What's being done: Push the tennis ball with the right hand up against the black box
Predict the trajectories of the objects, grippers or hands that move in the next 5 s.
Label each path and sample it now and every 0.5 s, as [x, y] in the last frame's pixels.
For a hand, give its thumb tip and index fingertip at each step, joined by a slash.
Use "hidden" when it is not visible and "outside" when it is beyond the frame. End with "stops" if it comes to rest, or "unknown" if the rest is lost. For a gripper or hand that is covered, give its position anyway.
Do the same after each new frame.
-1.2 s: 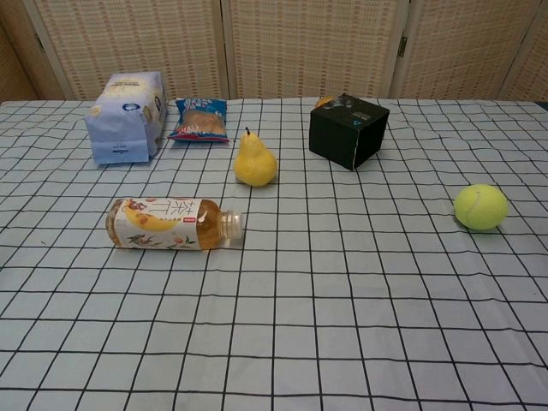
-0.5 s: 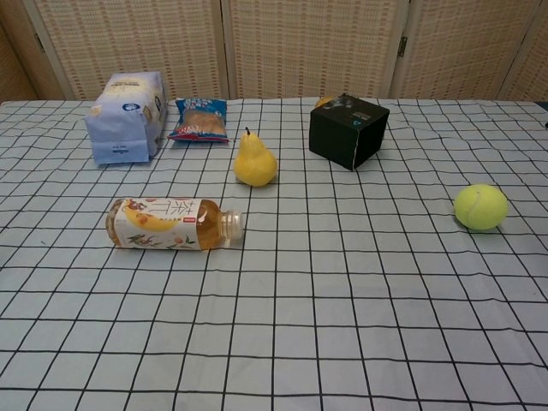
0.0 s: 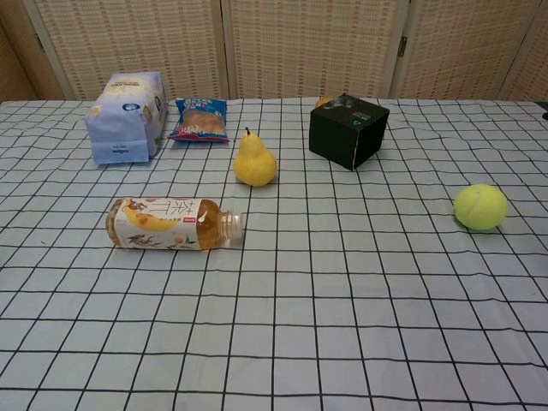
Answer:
yellow tennis ball: [480, 206] [480, 206] [480, 206] [480, 206] [480, 206] [478, 203] [474, 197] [472, 192] [470, 187] [457, 182] [442, 176]
right robot hand: outside outside outside outside outside [519, 244]/[513, 246] [504, 235]/[498, 236] [497, 228]/[491, 228] [492, 227]/[486, 228] [478, 222]/[472, 223] [461, 214]/[456, 215]

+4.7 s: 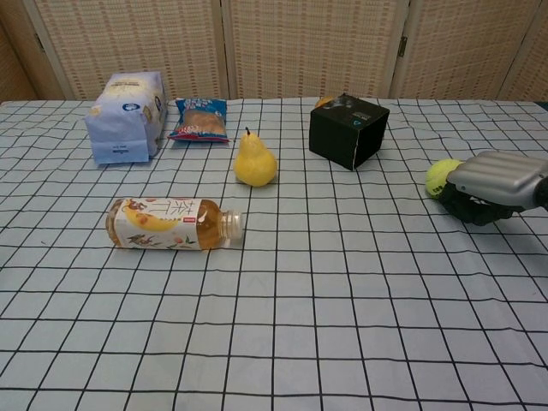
yellow tennis ball: [449, 180] [438, 173] [425, 165] [412, 161] [402, 157] [395, 154] [377, 143] [370, 140] hidden hidden hidden
right robot hand: [470, 218]/[465, 220] [455, 210]/[450, 212] [440, 200]/[435, 203] [426, 193]/[421, 196] [417, 184]/[413, 187] [412, 178]/[408, 181] [402, 190]/[387, 176] [398, 193]/[366, 156] [396, 195]/[363, 145] [405, 192]/[372, 137] [419, 187]/[384, 129]

